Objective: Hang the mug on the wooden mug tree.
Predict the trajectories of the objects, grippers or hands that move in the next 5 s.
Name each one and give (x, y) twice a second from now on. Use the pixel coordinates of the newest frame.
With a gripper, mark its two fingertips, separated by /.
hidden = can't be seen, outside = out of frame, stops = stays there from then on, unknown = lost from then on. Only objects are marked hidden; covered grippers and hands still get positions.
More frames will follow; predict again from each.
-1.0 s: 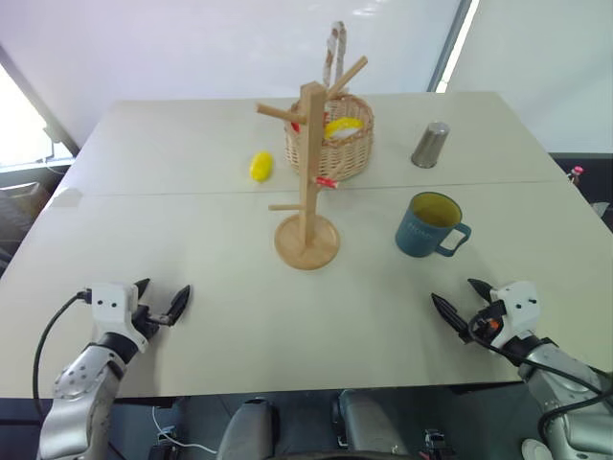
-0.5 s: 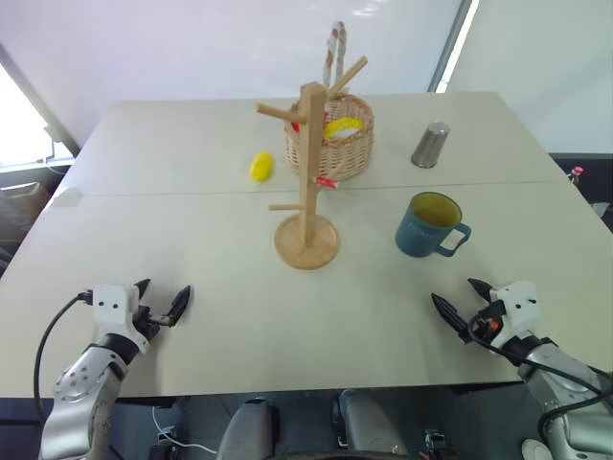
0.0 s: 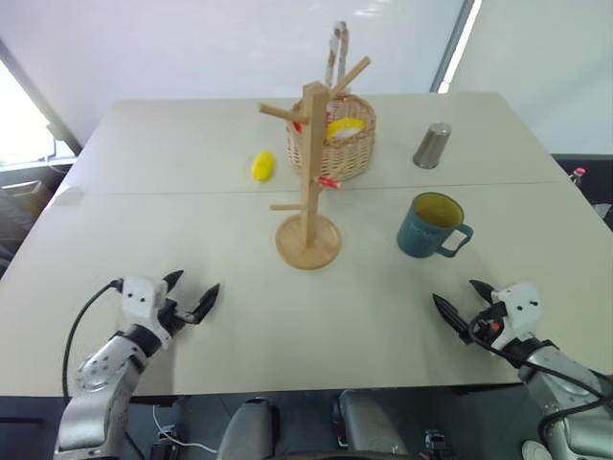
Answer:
teal mug with yellow-green interior: (430, 224) (430, 224) (430, 224) (430, 224) (433, 229) (421, 233) (355, 252) (330, 211) (318, 210) (322, 212) (331, 214)
left gripper: (184, 270)/(219, 283) (276, 268)/(298, 306) (285, 264)/(307, 303) (292, 261)/(314, 301) (296, 258)/(318, 300) (293, 257)/(315, 299) (261, 245)/(284, 282) (253, 236)/(279, 270) (257, 212)/(283, 252) (255, 202)/(282, 242) (243, 197)/(273, 233)
right gripper: (432, 293)/(469, 280) (436, 269)/(481, 264) (441, 256)/(484, 255) (445, 244)/(485, 247) (452, 241)/(466, 241) (446, 238)/(454, 237) (386, 219)/(390, 213) (361, 180)/(364, 174) (347, 178)/(350, 172) (349, 182)/(366, 155) (372, 181)/(403, 147)

